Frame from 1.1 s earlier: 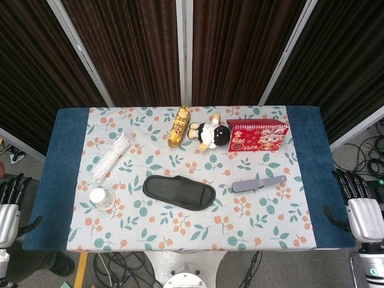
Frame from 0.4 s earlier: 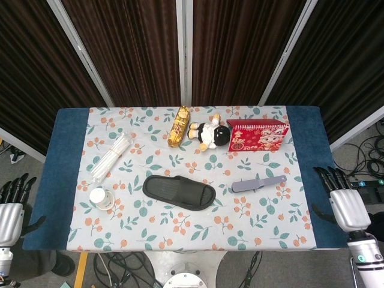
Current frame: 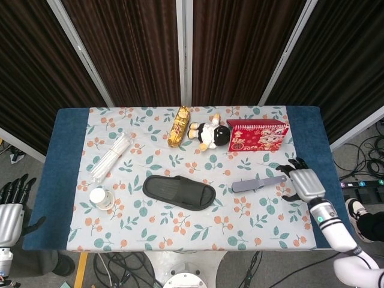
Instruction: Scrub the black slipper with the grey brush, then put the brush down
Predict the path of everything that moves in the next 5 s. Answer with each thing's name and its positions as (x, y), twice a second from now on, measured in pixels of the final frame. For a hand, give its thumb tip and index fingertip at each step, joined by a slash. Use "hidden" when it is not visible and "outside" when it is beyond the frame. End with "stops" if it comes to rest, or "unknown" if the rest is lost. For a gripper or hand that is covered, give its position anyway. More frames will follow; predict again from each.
grey brush: (259, 184) (259, 184) (259, 184) (257, 184) (255, 185) (253, 179) (241, 176) (235, 174) (233, 176) (226, 180) (213, 180)
left robot hand: (45, 217)/(35, 178) (44, 218)/(35, 179) (43, 219)/(34, 180) (42, 219)/(32, 181) (41, 219)/(30, 181) (50, 214)/(39, 175) (100, 203)/(106, 164) (145, 198)/(164, 167) (156, 200)/(177, 172) (157, 198)/(175, 174) (157, 198)/(175, 175)
right robot hand: (283, 197)/(276, 169) (271, 190)/(265, 169) (268, 192)/(266, 176) (265, 192)/(263, 178) (260, 191)/(261, 180) (262, 186)/(259, 175) (252, 183)/(248, 172) (247, 180)/(242, 169) (244, 182)/(240, 171) (238, 185)/(234, 174) (225, 185)/(219, 174)

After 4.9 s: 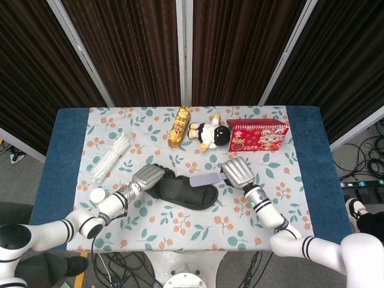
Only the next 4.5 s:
grey brush: (215, 178) (206, 191) (202, 182) (203, 194) (203, 178) (203, 194) (217, 193) (242, 170) (242, 173) (247, 166)
left robot hand: (157, 198)/(175, 175) (158, 197)/(176, 176) (159, 198)/(176, 176) (159, 198)/(176, 176) (159, 198)/(176, 176) (159, 198)/(176, 176) (160, 197)/(177, 176) (152, 188)/(174, 154) (122, 177)/(128, 139) (91, 176)/(91, 137)
right robot hand: (226, 182)/(221, 172) (218, 193)/(211, 183) (215, 185)/(208, 174) (215, 196)/(208, 185) (217, 181)/(210, 170) (215, 196)/(208, 185) (232, 196)/(224, 185) (255, 179)/(251, 166) (261, 183)/(254, 161) (274, 181)/(266, 148)

